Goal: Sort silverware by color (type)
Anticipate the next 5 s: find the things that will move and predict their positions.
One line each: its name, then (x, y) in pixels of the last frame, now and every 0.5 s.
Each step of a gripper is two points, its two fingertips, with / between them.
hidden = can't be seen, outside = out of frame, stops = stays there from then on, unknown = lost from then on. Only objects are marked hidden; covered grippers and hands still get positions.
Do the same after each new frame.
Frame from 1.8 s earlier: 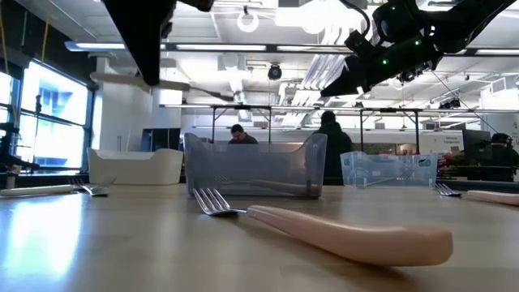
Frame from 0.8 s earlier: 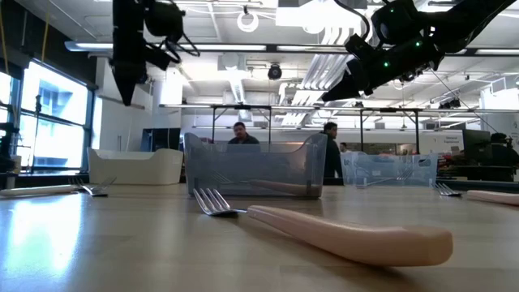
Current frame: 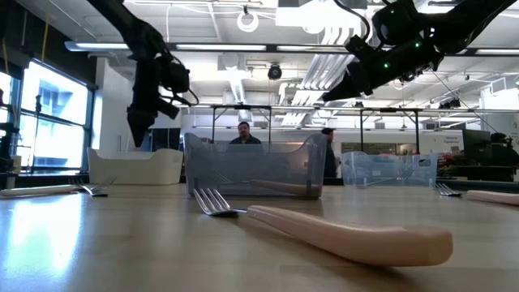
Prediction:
pink-handled fork: (483, 195) (483, 195) (483, 195) (483, 195) (483, 195) (483, 195) (483, 195) (483, 195) (482, 195) (476, 195) (467, 195)
robot's left gripper: (139, 147)/(138, 147) (143, 147)/(143, 147) (184, 113)/(184, 113) (205, 112)/(205, 112) (203, 105)/(203, 105) (199, 109)/(199, 109) (199, 108)/(199, 108) (200, 106)/(200, 106) (201, 104)/(201, 104) (204, 97)/(204, 97) (201, 103)/(201, 103)
robot's right gripper: (323, 99)/(323, 99) (324, 101)/(324, 101) (326, 105)/(326, 105) (327, 121)/(327, 121) (318, 113)/(318, 113) (365, 126)/(365, 126) (413, 130)/(427, 134) (461, 186)/(489, 186) (454, 201)/(469, 202) (415, 173)/(416, 173) (411, 149)/(414, 149)

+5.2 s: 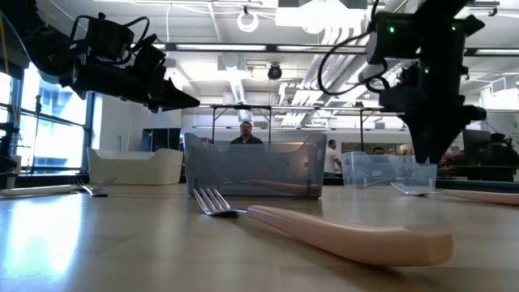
pink-handled fork: (464, 195) (459, 192) (454, 189) (435, 164) (372, 115) (301, 114) (272, 148) (272, 146) (272, 166) (272, 172) (272, 178)
robot's left gripper: (201, 103)/(201, 103) (201, 103)/(201, 103) (201, 103)/(201, 103) (200, 105)/(200, 105) (190, 113)/(190, 113) (189, 112)/(189, 112) (189, 112)/(189, 112) (189, 111)/(189, 111) (189, 111)/(189, 111) (189, 111)/(189, 111) (187, 121)/(187, 121)
robot's right gripper: (422, 165)/(433, 166) (436, 199)/(447, 198) (437, 202)/(438, 202) (403, 171)/(404, 171) (342, 103)/(343, 104) (258, 108)/(259, 109) (254, 148)/(255, 148) (254, 148)/(255, 148) (256, 167)/(257, 167) (249, 167)/(256, 168) (281, 116)/(282, 116)

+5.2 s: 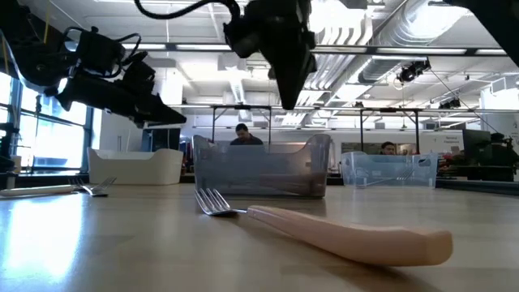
robot's right gripper: (290, 110)/(290, 110) (299, 138)/(299, 138) (342, 176)/(342, 176) (348, 166)/(348, 166) (372, 150)/(372, 150) (366, 159)/(366, 159) (339, 161)/(339, 161) (336, 161)/(336, 161) (333, 162)/(333, 162) (331, 160)/(331, 160) (329, 156)/(329, 156)

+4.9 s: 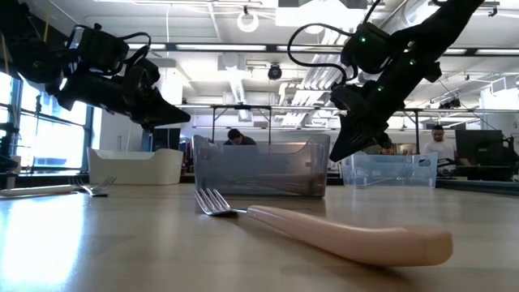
robot's left gripper: (191, 118)/(191, 118) (192, 118)/(192, 118) (193, 118)/(193, 118) (193, 117)/(193, 117) (196, 122)/(196, 122) (199, 132)/(199, 132) (223, 145)/(223, 145) (228, 145)/(228, 145) (216, 131)/(216, 131) (172, 122)/(172, 122) (128, 118)/(128, 118)
robot's right gripper: (331, 160)/(331, 160) (328, 154)/(328, 154) (316, 167)/(316, 167) (310, 153)/(310, 153) (329, 158)/(329, 158) (319, 135)/(319, 135) (318, 104)/(318, 104) (322, 139)/(322, 139) (330, 126)/(330, 126) (342, 122)/(342, 122) (330, 122)/(330, 122)

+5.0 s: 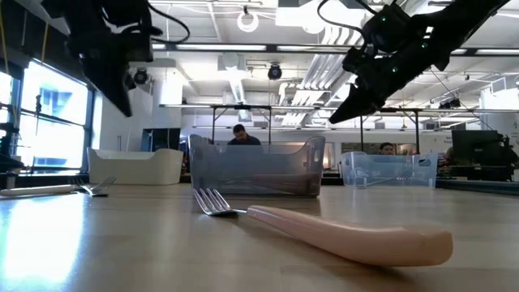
all-metal fork: (89, 190) (89, 190) (89, 190) (89, 190) (92, 187) (103, 172) (115, 157) (189, 95) (259, 91) (326, 124) (393, 158)
robot's left gripper: (128, 118)/(128, 118) (103, 156)/(92, 154) (102, 184)/(86, 184) (96, 190)/(85, 190) (89, 195)/(76, 195) (89, 194)/(88, 194) (118, 159)/(118, 159) (186, 91)/(186, 91) (280, 65)/(280, 65) (356, 95)/(356, 95) (388, 193)/(388, 193)
robot's right gripper: (330, 122)/(330, 122) (330, 122)/(330, 122) (330, 123)/(331, 123) (332, 124)/(332, 124) (332, 124)/(332, 124) (332, 124)/(332, 124) (332, 123)/(332, 123) (361, 94)/(361, 94) (379, 82)/(379, 82) stops

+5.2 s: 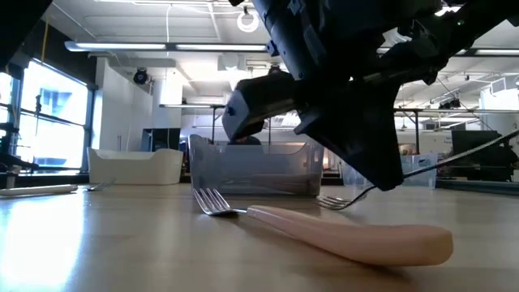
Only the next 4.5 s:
all-metal fork: (420, 171) (425, 210) (427, 217) stops
robot's left gripper: (398, 186)/(393, 189) (378, 107)/(374, 109) (296, 35)/(297, 35) (222, 56)/(222, 56) (194, 80)/(194, 80) (191, 87)/(191, 87) (186, 95)/(186, 95) stops
robot's right gripper: (381, 86)/(381, 86) (393, 101)/(394, 102) (387, 116)/(387, 116) (409, 151)/(410, 152) (404, 160)/(412, 164) (373, 164)/(399, 170) (378, 181)/(409, 184) (374, 180)/(411, 185) (365, 181)/(405, 190) (381, 220)/(409, 216)

